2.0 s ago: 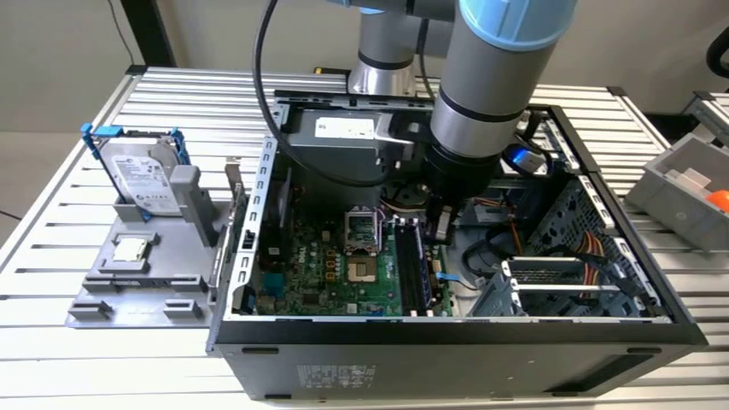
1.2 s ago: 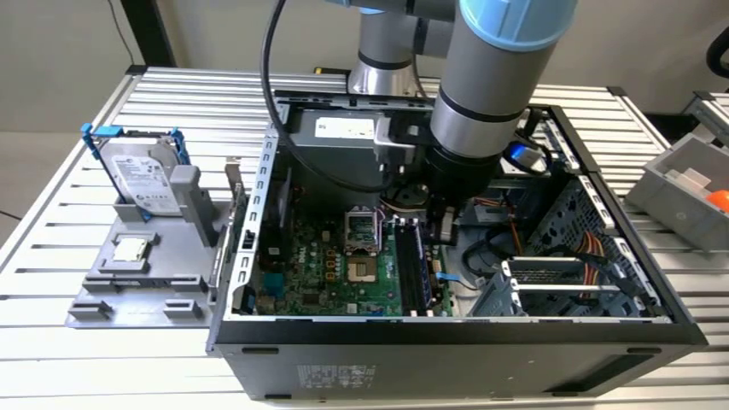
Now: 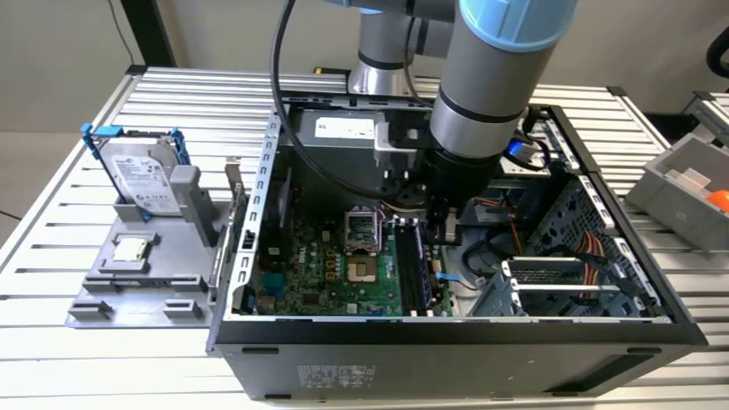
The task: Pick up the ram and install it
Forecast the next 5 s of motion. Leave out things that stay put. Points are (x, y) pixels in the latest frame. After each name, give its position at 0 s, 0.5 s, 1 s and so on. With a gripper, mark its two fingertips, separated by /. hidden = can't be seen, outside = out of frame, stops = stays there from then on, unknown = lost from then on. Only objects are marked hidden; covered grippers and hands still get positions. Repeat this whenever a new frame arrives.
gripper: (429, 240)/(429, 240) (429, 240)/(429, 240) (428, 240)/(428, 240) (428, 241)/(428, 241) (429, 243)/(429, 243) (428, 244)/(428, 244) (428, 246)/(428, 246) (427, 251)/(427, 251) stops

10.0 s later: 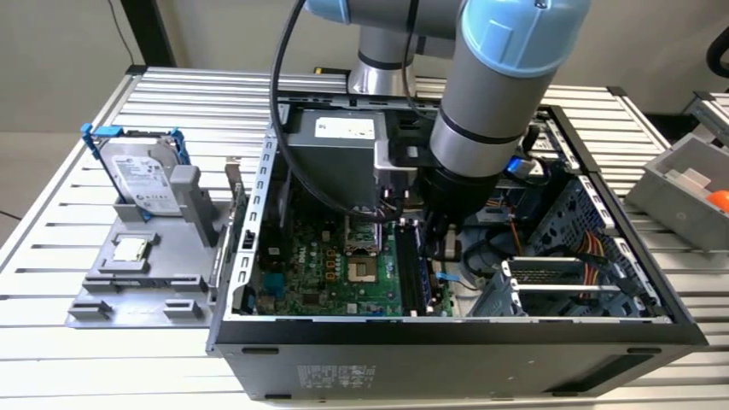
gripper: (427, 253)/(427, 253) (428, 252)/(428, 252) (428, 252)/(428, 252) (429, 248)/(429, 248) (430, 245)/(430, 245) (431, 242)/(431, 242) (432, 239)/(432, 239) (433, 236)/(433, 236) (434, 233)/(434, 233) stops

